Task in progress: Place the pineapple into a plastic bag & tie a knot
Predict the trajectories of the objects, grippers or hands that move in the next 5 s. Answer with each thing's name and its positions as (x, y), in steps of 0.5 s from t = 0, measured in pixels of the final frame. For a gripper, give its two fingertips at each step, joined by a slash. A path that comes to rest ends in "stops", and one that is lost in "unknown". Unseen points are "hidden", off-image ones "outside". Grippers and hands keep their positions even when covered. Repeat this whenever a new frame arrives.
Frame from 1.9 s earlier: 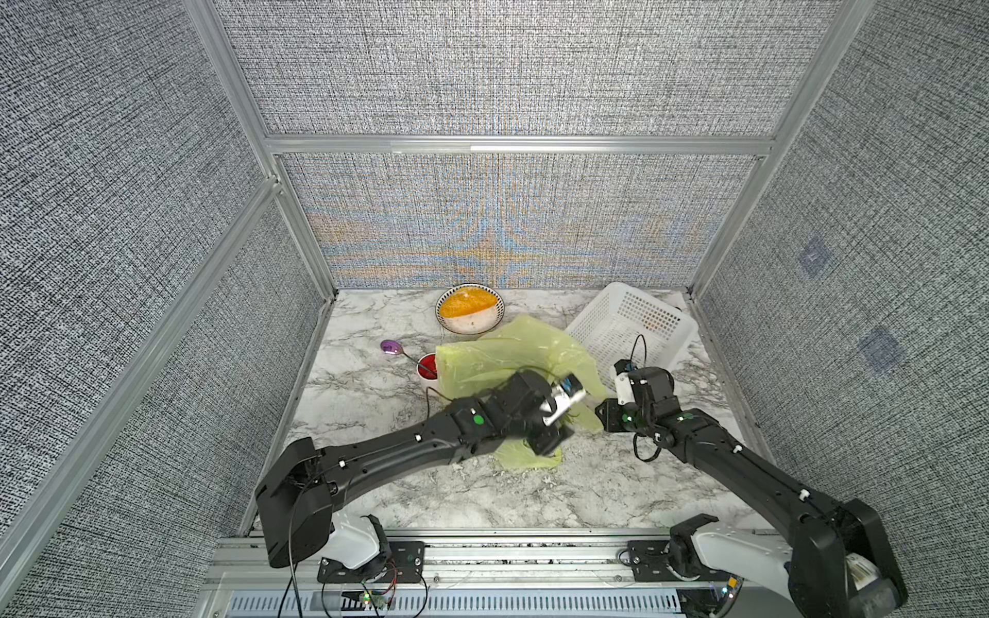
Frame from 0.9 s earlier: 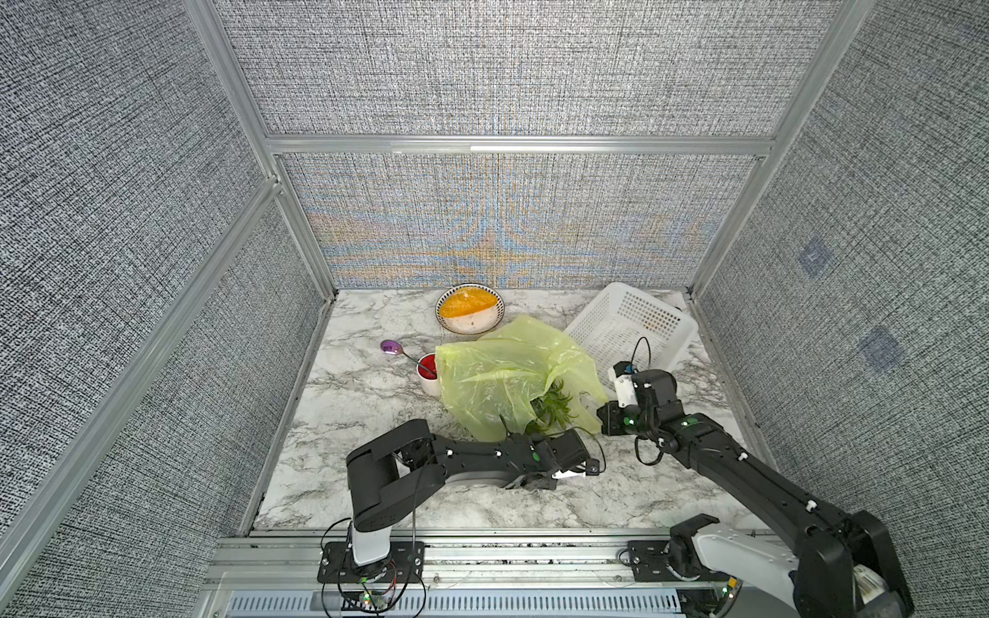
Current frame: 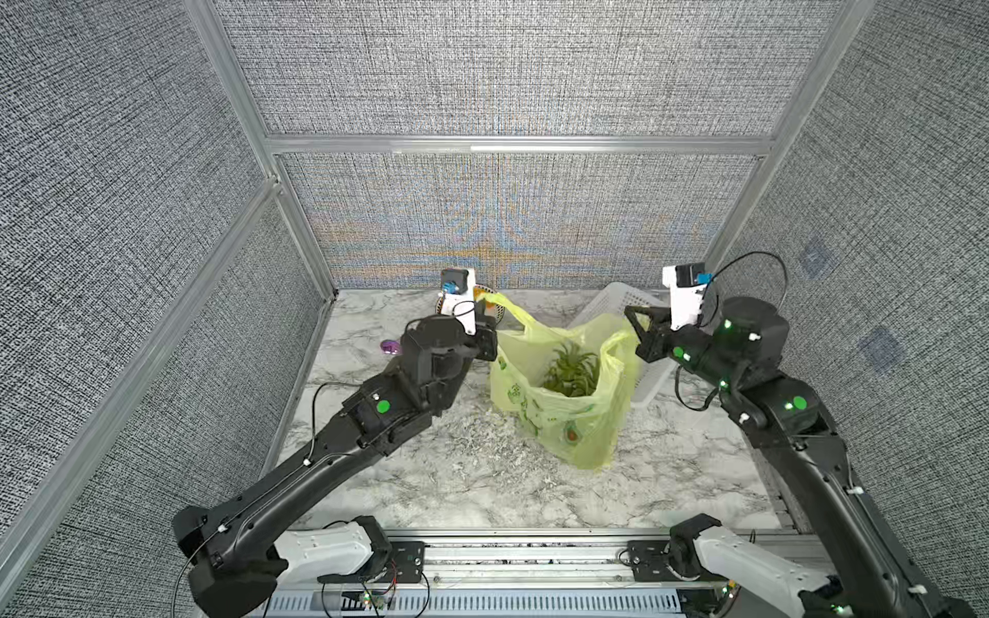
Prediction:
pineapple with green crown: (576, 392) (590, 397) (592, 402) stops
second pineapple with green crown: (558, 385) (544, 388) (546, 394) (550, 402) (549, 408) (549, 409) (549, 409) (546, 404) (544, 402) hidden hidden
robot's left gripper: (482, 301)/(483, 301) (497, 354)/(498, 354) (539, 357)/(540, 358) (558, 368)/(558, 369) (574, 383)/(575, 383) (574, 382)/(574, 383) (559, 374)/(568, 392) (528, 356)/(555, 401) (552, 344)/(573, 386) (570, 370)/(570, 371) (571, 369)/(571, 370)
robot's right gripper: (627, 308)/(628, 308) (623, 334)/(623, 334) (634, 314)/(670, 300) (591, 321)/(610, 301) (556, 337)/(574, 337) (553, 364)/(563, 364) (560, 364)/(561, 364) (560, 363)/(561, 363) (560, 365)/(561, 365) (566, 356)/(566, 356) (612, 340)/(645, 317)

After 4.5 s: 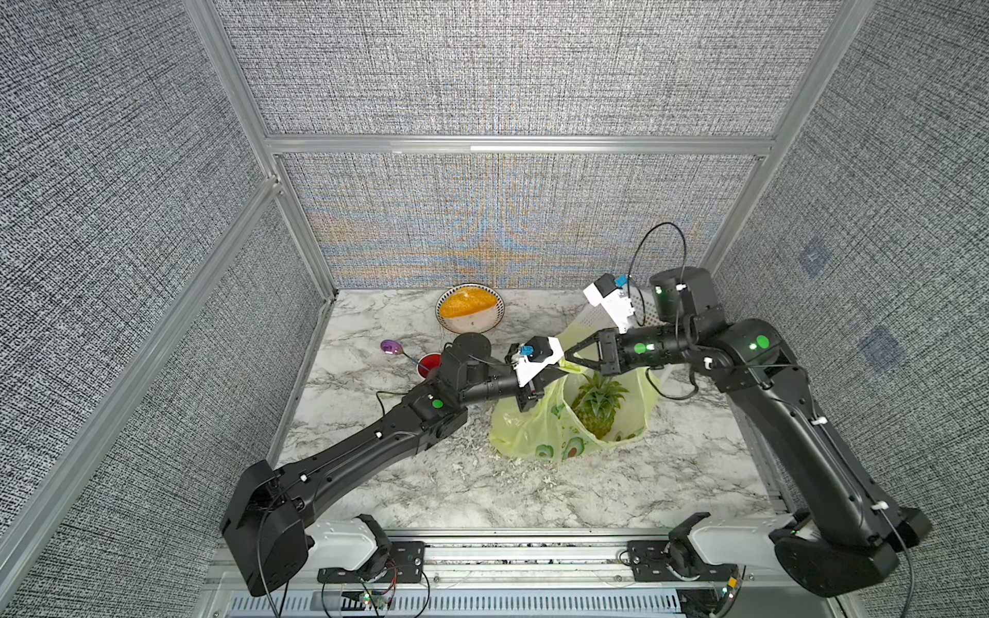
robot's left gripper: (571, 369)/(571, 370) (571, 368)/(572, 369) (571, 364)/(571, 364) (568, 360)/(569, 360) (566, 344)/(568, 346) (570, 361)/(579, 380) (583, 358)/(587, 368) (584, 364)/(584, 365) (586, 362)/(586, 362) (585, 358)/(588, 366) (565, 346)/(580, 387)
robot's right gripper: (567, 354)/(567, 354) (614, 343)/(647, 319) (612, 360)/(628, 348) (609, 347)/(610, 346) (580, 368)/(581, 366) (568, 364)/(568, 363) (570, 365)/(570, 364) (608, 363)/(633, 330) (583, 344)/(605, 338) (592, 355)/(593, 355) (591, 352)/(592, 352)

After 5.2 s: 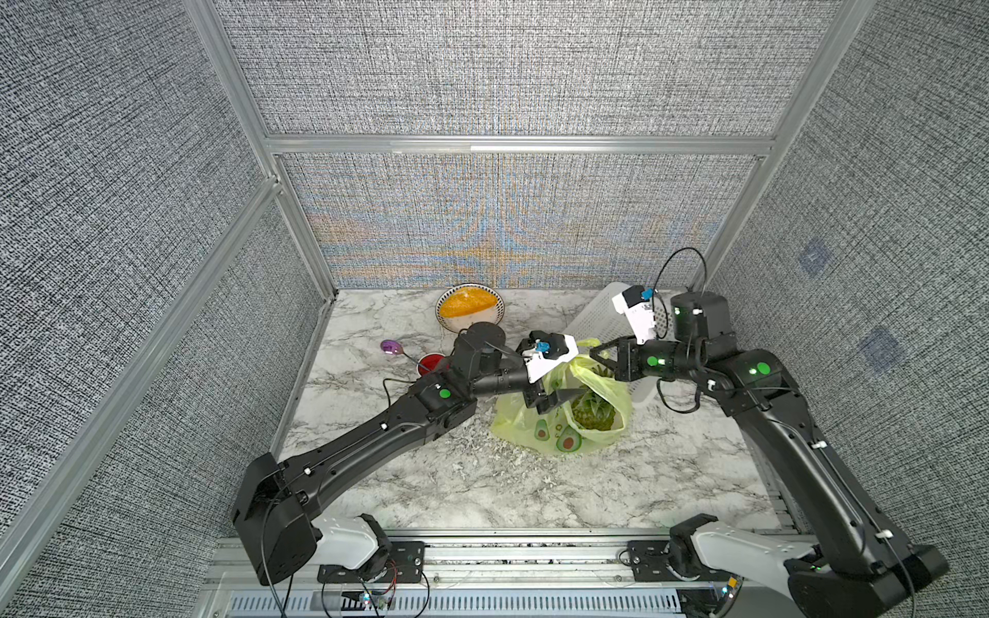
robot's left gripper: (572, 347)/(586, 388) (583, 362)/(584, 364) (577, 355)/(577, 356) (576, 359)/(577, 359) (569, 345)/(581, 369) (576, 357)/(582, 381) (578, 379)/(578, 380) stops
robot's right gripper: (591, 352)/(591, 352) (599, 345)/(600, 345) (599, 386)/(599, 386) (588, 401)/(589, 400) (579, 402)/(579, 402) (574, 401)/(575, 400) (574, 399)/(575, 398) (581, 372)/(592, 365) (597, 347)/(601, 374) (579, 358)/(575, 392) (579, 347)/(573, 371)

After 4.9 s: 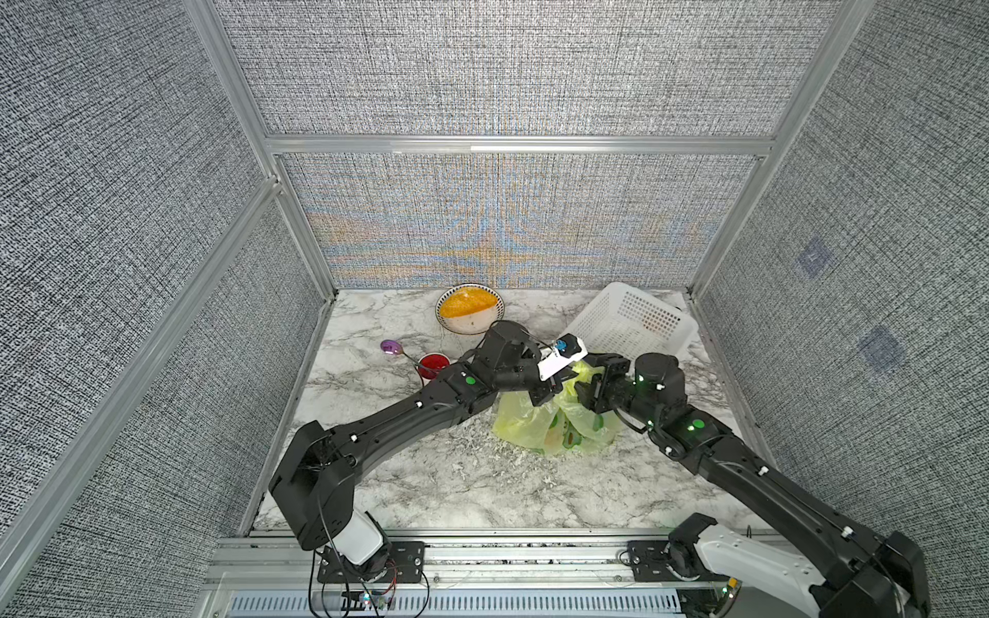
yellow-green plastic bag: (556, 411) (553, 409) (552, 407) (554, 405) (555, 420) (554, 430) (552, 434) (552, 438) (553, 444) stops
pineapple with green crown: (581, 420) (578, 417) (577, 417) (578, 417) (579, 425) (577, 436) (574, 440) (573, 444) stops
robot's left gripper: (576, 373)/(577, 374) (574, 373)/(574, 374) (557, 334)/(574, 363) (520, 357)/(538, 370) (551, 426)/(560, 439) (534, 389)/(542, 405) (546, 383)/(547, 385) (552, 390)/(552, 390) (555, 397)/(561, 415) (565, 397)/(569, 408) (565, 401)/(566, 402)
robot's right gripper: (577, 352)/(571, 377) (573, 359)/(572, 362) (573, 366)/(573, 367) (572, 360)/(572, 361) (552, 361)/(552, 362) (552, 377)/(553, 377) (555, 388)/(555, 388) (555, 389)/(555, 389) (552, 395)/(552, 395) (551, 392)/(551, 393) (559, 382)/(563, 384)

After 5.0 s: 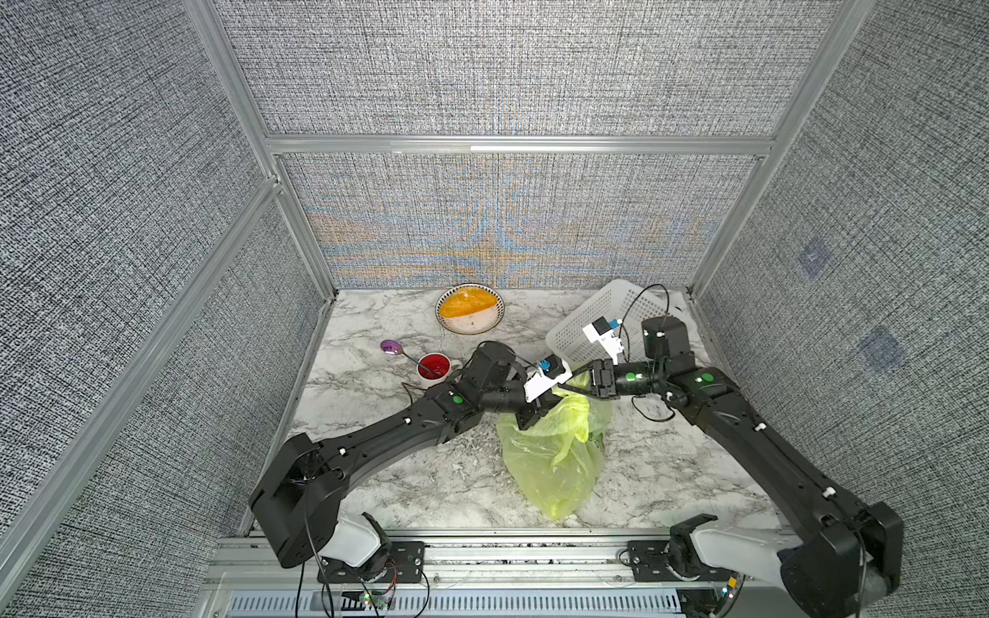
robot's left gripper: (565, 401)/(566, 402) (565, 403)/(565, 404) (545, 404)/(552, 419) (555, 395)/(563, 407) (564, 402)/(564, 402) (562, 399)/(562, 399) (561, 399)/(562, 400) (561, 400)/(561, 401) (557, 403)/(558, 403) (559, 392)/(559, 393) (537, 400)/(538, 400)
robot's right gripper: (559, 382)/(563, 384) (558, 384)/(566, 385) (560, 387)/(561, 387) (557, 388)/(557, 388) (557, 387)/(557, 387) (565, 379)/(576, 380) (586, 411)/(595, 408) (574, 442)/(579, 439) (570, 434)/(575, 431) (575, 415)/(576, 415) (593, 413)/(593, 413)

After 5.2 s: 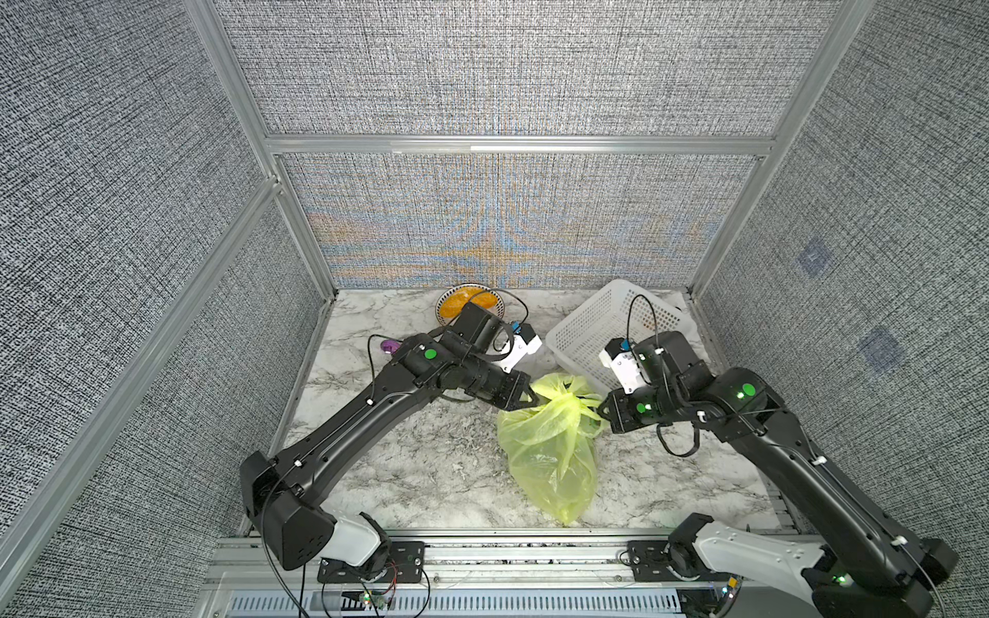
yellow-green plastic bag: (552, 443) (550, 450) (548, 442) (547, 437) (537, 425) (519, 407) (513, 408) (507, 416) (499, 423) stops
pineapple with green crown: (567, 456) (567, 460) (564, 453) (562, 447) (550, 433) (532, 414) (526, 415) (519, 421) (512, 424) stops
robot's left gripper: (536, 402)/(536, 402) (535, 421)/(535, 421) (505, 429)/(505, 429) (466, 382)/(467, 382) (456, 364)/(456, 364) (453, 343)/(454, 343) (445, 388)/(450, 387) (416, 377)/(446, 372) (337, 407)/(373, 389) (331, 413)/(367, 398) (346, 401)/(382, 392)
robot's right gripper: (600, 411)/(601, 411) (590, 415)/(590, 415) (617, 408)/(618, 408) (638, 402)/(638, 402) (634, 391)/(634, 391) (605, 368)/(606, 368) (579, 400)/(580, 400) (565, 398)/(566, 398) (540, 407)/(541, 406) (547, 384)/(565, 381) (670, 394)/(699, 404)

